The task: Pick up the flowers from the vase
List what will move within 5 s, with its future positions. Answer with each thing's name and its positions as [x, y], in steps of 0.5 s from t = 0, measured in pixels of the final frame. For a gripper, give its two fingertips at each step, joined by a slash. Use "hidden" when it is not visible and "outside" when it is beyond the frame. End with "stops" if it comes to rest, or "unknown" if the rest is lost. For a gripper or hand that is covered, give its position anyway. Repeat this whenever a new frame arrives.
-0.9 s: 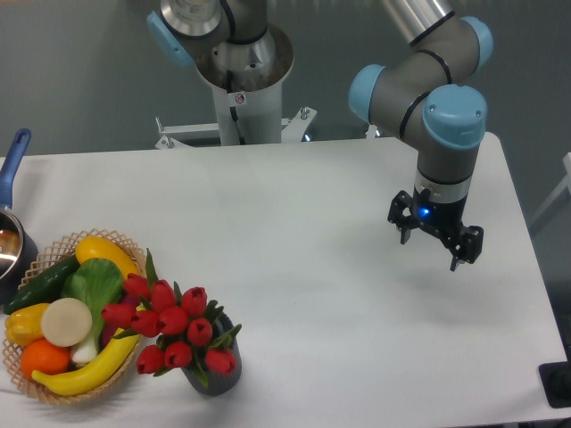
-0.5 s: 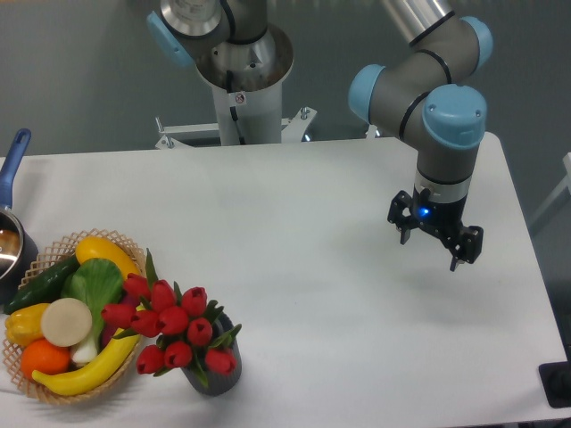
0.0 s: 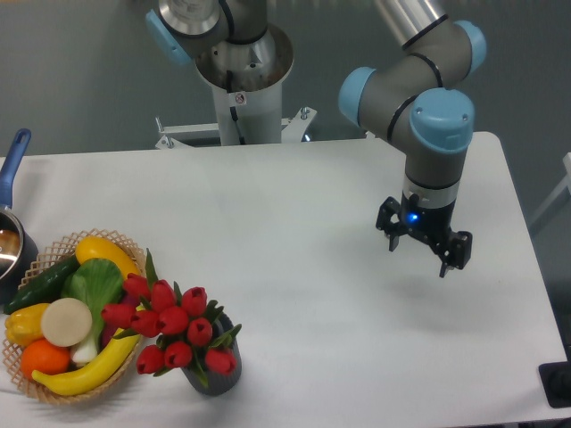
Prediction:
red tulip bouquet: [177, 328] [177, 328] [177, 328] [177, 328] [177, 328] [177, 328] [177, 328] [177, 328] [168, 321] [165, 314] [164, 308]
dark grey ribbed vase: [205, 351] [205, 351] [205, 351] [205, 351] [205, 351] [205, 351] [205, 351] [205, 351] [202, 354] [198, 351] [194, 347]
gripper: [441, 271]/[395, 247] [418, 292]/[369, 270] [382, 313]/[332, 290] [323, 332]/[276, 298] [288, 330]/[245, 287] [265, 332]/[226, 285] [224, 335]/[190, 286] [206, 346]/[176, 298] [189, 346]/[168, 311] [183, 338]/[172, 320] [185, 336]/[174, 318]

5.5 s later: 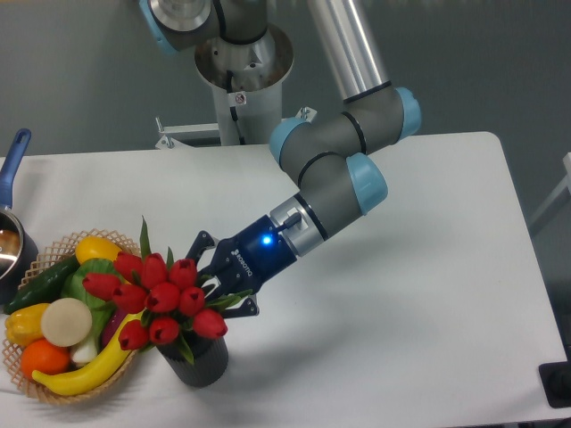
red tulip bouquet: [163, 301] [159, 294] [154, 286] [154, 280] [160, 276] [165, 272] [252, 274] [337, 277] [367, 296] [374, 299] [389, 287]
gripper: [180, 319]/[168, 300] [178, 317]/[165, 297] [173, 309]/[159, 288] [167, 307]/[153, 284] [162, 302]/[148, 279] [177, 302]/[161, 278] [262, 303]/[245, 284] [334, 297]/[316, 280] [384, 312]/[363, 301] [390, 295]/[370, 287] [415, 287]/[391, 279]

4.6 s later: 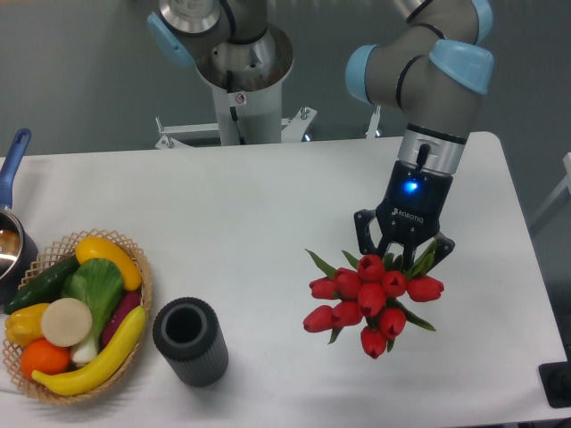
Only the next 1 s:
red tulip bouquet: [372, 297] [394, 284] [396, 288]
gripper: [393, 294]/[372, 285] [418, 284]/[398, 277] [408, 281]/[399, 278]

